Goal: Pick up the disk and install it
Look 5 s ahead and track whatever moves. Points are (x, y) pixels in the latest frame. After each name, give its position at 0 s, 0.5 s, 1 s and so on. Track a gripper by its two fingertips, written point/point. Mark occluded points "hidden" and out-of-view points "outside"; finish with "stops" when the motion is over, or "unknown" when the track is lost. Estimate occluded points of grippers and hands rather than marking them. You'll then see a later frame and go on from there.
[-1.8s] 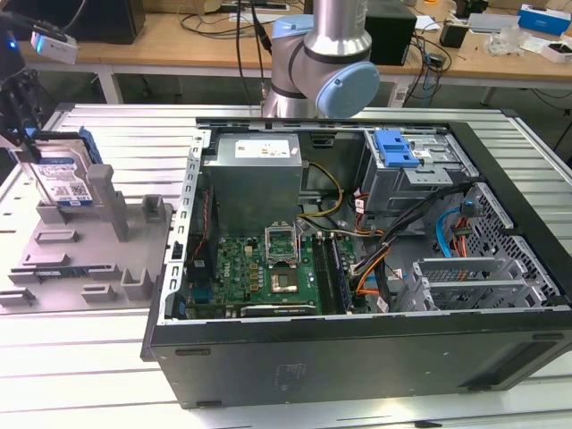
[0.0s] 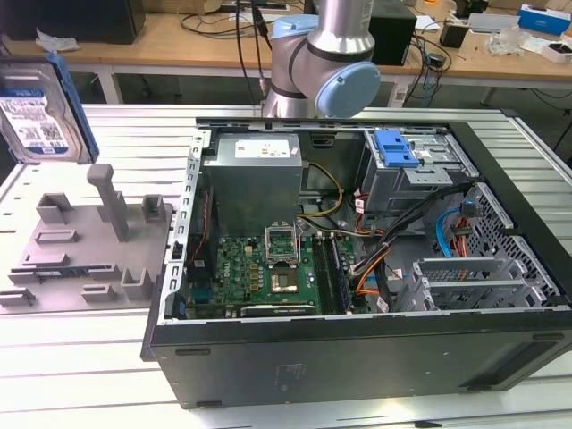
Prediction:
hard disk in blue caddy: (39, 112) (32, 92) (25, 72) (18, 55) (18, 56) (21, 60) (25, 64) (34, 68) (43, 72) (52, 76) (62, 80)
gripper: (3, 82)/outside outside outside outside outside outside outside outside outside (9, 33)/outside (23, 38)/(10, 50)

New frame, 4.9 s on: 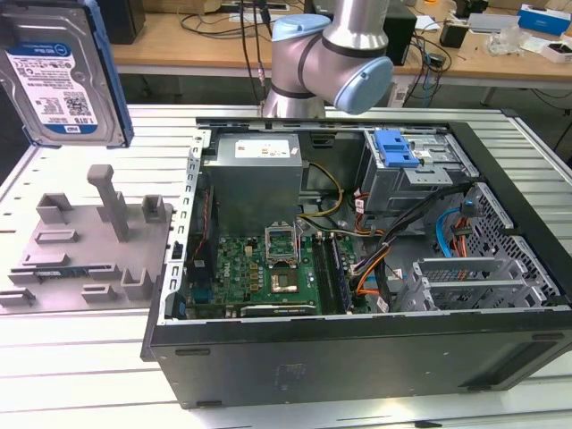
hard disk in blue caddy: (59, 79) (72, 84) (86, 89) (97, 94) (111, 99) (127, 105) (146, 113) (169, 120) (201, 128) (235, 135) (278, 144)
gripper: (21, 37)/(8, 49) (33, 41)/(20, 54) (49, 47)/(37, 60) (65, 53)/(54, 67) (82, 59)/(71, 73) (99, 65)/(89, 80) (117, 71)/(109, 87) (136, 77)/(128, 94) (169, 84)/(163, 101) (210, 93)/(207, 111) (249, 102)/(249, 121)

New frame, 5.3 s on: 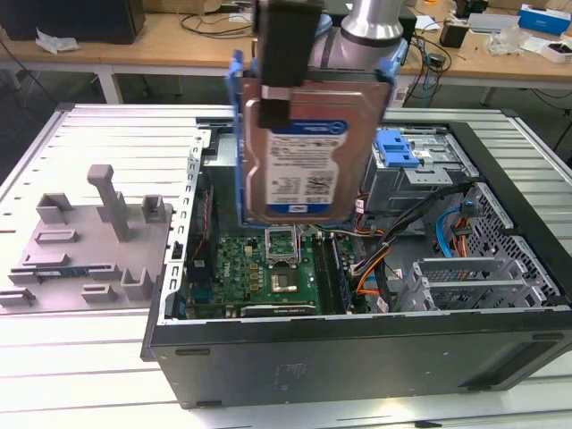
hard disk in blue caddy: (306, 150) (340, 152) (379, 153) (423, 153) (438, 153) (448, 154) (450, 154) stops
gripper: (273, 106)/(275, 126) (308, 108)/(313, 128) (359, 110)/(367, 130) (396, 111)/(407, 131) (419, 112)/(431, 132) stops

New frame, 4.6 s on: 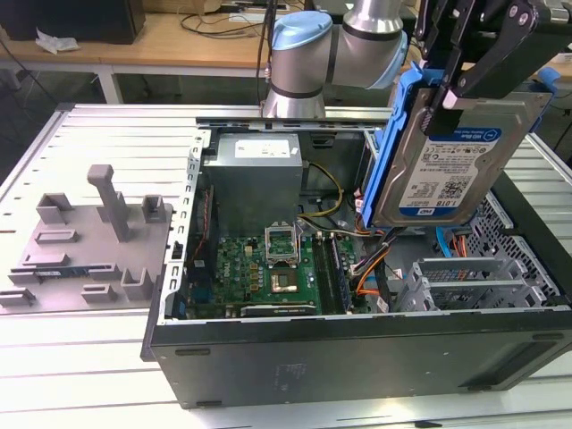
hard disk in blue caddy: (450, 153) (454, 156) (461, 158) (470, 159) (480, 161) (491, 164) (502, 168) (511, 171) (522, 175) (529, 179) (528, 183)
gripper: (423, 112)/(435, 132) (423, 113)/(435, 133) (434, 117)/(447, 138) (443, 118)/(456, 140) (459, 120)/(473, 141) (470, 124)/(485, 145) (479, 127)/(495, 149) (488, 131)/(505, 152) (500, 135)/(517, 157) (505, 139)/(523, 161) (504, 147)/(521, 168)

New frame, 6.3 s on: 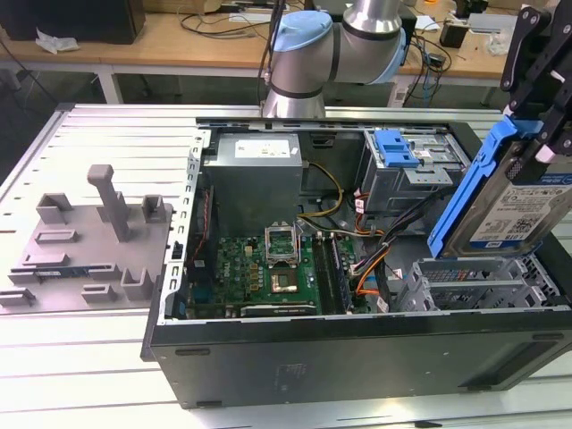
hard disk in blue caddy: (526, 193) (524, 196) (523, 199) (521, 201) (520, 202) (518, 205) (516, 208) (514, 211) (512, 214) stops
gripper: (503, 155)/(520, 177) (501, 159)/(517, 181) (499, 161)/(515, 183) (498, 164)/(513, 186) (497, 166)/(511, 188) (495, 169)/(510, 191) (494, 172)/(508, 194) (492, 175)/(506, 197) (489, 180)/(503, 202) (487, 184)/(501, 206) (485, 187)/(499, 209)

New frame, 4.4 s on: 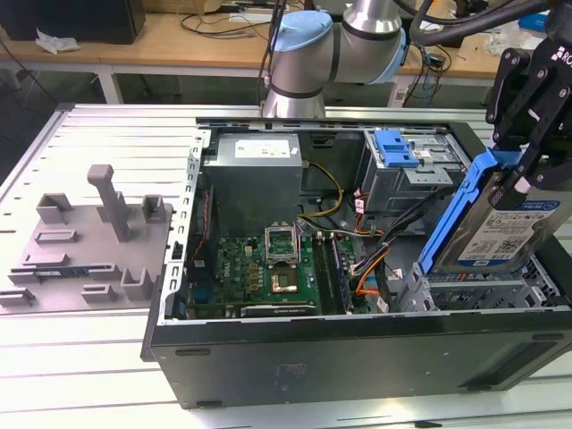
hard disk in blue caddy: (509, 217) (511, 215) (512, 214) (514, 212) (515, 211) (515, 213) (512, 219) (506, 227) (500, 236) (493, 244) (487, 253)
gripper: (488, 183)/(501, 205) (486, 187)/(499, 209) (486, 187)/(499, 209) (491, 179)/(505, 201) (492, 179)/(506, 201) (492, 181)/(507, 203) (489, 188)/(503, 210) (482, 198)/(495, 220) (476, 208)/(489, 230) (472, 216)/(484, 238) (467, 224)/(478, 246)

